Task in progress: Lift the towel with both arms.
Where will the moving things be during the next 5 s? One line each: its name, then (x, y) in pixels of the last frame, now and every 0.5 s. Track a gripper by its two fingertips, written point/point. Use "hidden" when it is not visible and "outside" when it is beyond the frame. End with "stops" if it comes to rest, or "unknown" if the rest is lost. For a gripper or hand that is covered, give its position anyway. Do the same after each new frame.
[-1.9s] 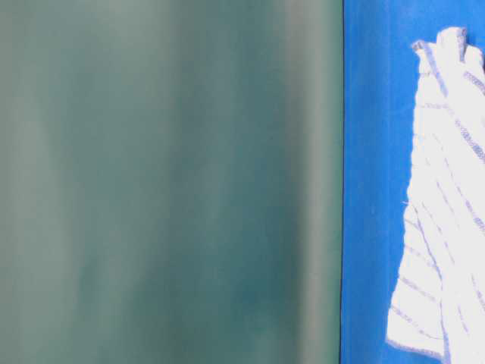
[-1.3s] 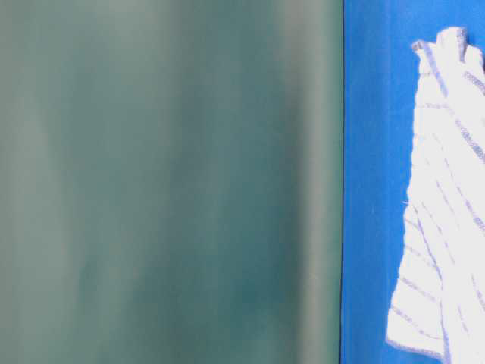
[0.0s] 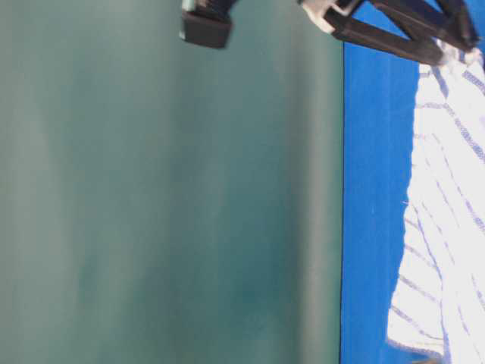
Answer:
white towel with blue stripes: (450, 211) (450, 215) (411, 212) (288, 221) (256, 225) (334, 217) (412, 209) (445, 206) stops
right gripper: (440, 61)/(474, 47) (453, 70)/(476, 67) (381, 74)/(391, 71) (231, 78)/(236, 75) (125, 78)/(132, 75) (93, 76)/(101, 72) (61, 74)/(69, 70) (165, 59)/(178, 52) (354, 33)/(376, 22) (416, 37)/(446, 28) (434, 42)/(467, 35)

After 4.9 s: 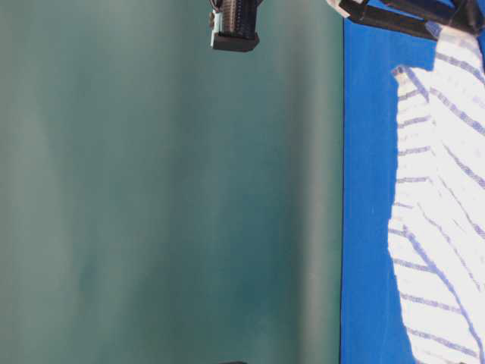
white towel with blue stripes: (445, 206) (428, 204) (353, 220) (215, 249) (128, 249) (233, 232) (339, 215) (446, 199) (446, 199) (446, 200) (446, 203)
right gripper: (443, 39)/(480, 32) (396, 51)/(413, 46) (280, 66)/(286, 63) (121, 80)/(127, 77) outside outside outside (199, 83)/(211, 76) (357, 90)/(384, 79) (441, 105)/(472, 96) (471, 117)/(483, 117)
left gripper: outside outside (258, 361)/(265, 362) (74, 362)/(80, 362) outside outside outside (221, 355)/(234, 362) (392, 362)/(421, 362) (451, 359)/(480, 362) outside

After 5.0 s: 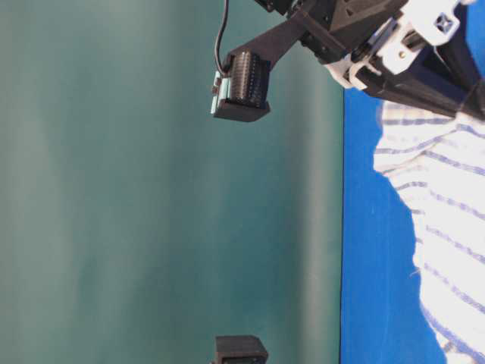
white towel with blue stripes: (446, 203) (399, 201) (304, 208) (163, 216) (108, 212) (172, 223) (391, 218) (430, 216) stops
right gripper: (471, 117)/(483, 118) (377, 111)/(387, 109) (242, 106)/(248, 102) (71, 105)/(76, 101) (0, 104)/(3, 100) (2, 102)/(9, 97) (47, 99)/(57, 94) (206, 127)/(219, 121) (374, 148)/(404, 144) (429, 153)/(462, 151) (455, 154)/(476, 152)
left gripper: outside outside (223, 359)/(232, 360) (95, 352)/(104, 355) outside outside (67, 331)/(79, 341) outside (431, 362)/(465, 362) (441, 351)/(476, 357) (461, 340)/(483, 346)

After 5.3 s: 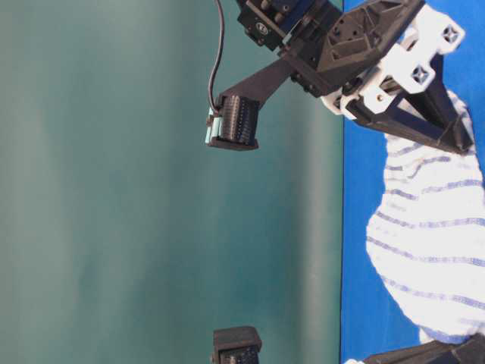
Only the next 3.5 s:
white towel with blue stripes: (430, 215) (400, 205) (273, 198) (143, 193) (251, 190) (358, 188) (449, 186) (449, 186)
right gripper: (463, 153)/(471, 149) (358, 142)/(364, 137) (156, 118)/(163, 113) (17, 111)/(23, 107) outside outside outside (85, 115)/(95, 110)
left gripper: (477, 337)/(483, 339) (368, 335)/(375, 341) (165, 328)/(171, 334) (2, 320)/(6, 327) outside outside outside (109, 300)/(120, 306)

